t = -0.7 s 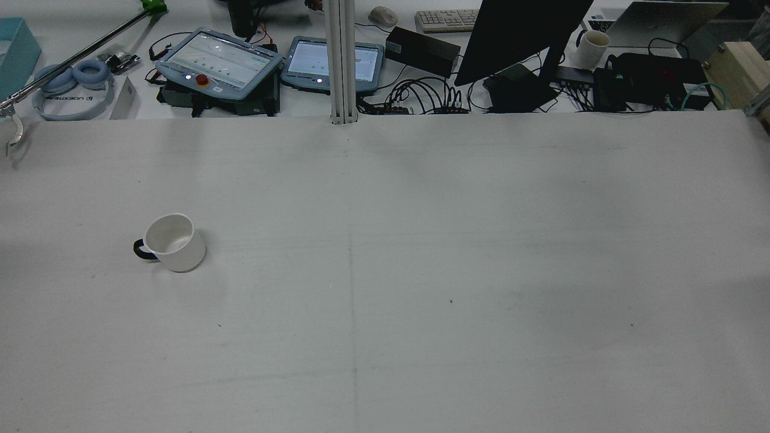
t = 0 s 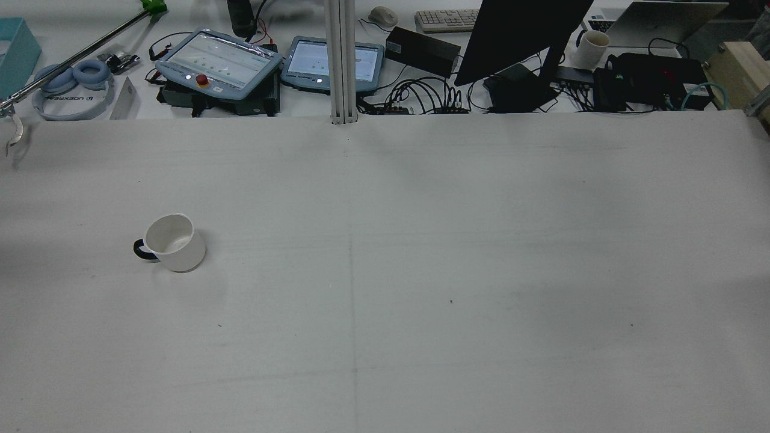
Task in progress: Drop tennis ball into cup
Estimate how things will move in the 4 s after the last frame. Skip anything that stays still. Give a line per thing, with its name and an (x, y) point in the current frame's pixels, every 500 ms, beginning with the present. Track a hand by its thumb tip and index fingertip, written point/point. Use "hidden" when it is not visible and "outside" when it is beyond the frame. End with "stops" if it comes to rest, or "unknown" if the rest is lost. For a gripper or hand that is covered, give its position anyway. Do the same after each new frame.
yellow tennis ball: hidden hidden (91, 187) (129, 197) (149, 196) (153, 200) (182, 226) (180, 234) (178, 241)
black and white robot hand: outside outside (109, 209)/(128, 195) (147, 219)/(164, 205) (167, 219)/(189, 199) (168, 224)/(220, 180) (166, 245)/(217, 169) (155, 243)/(211, 165) (147, 242)/(206, 161)

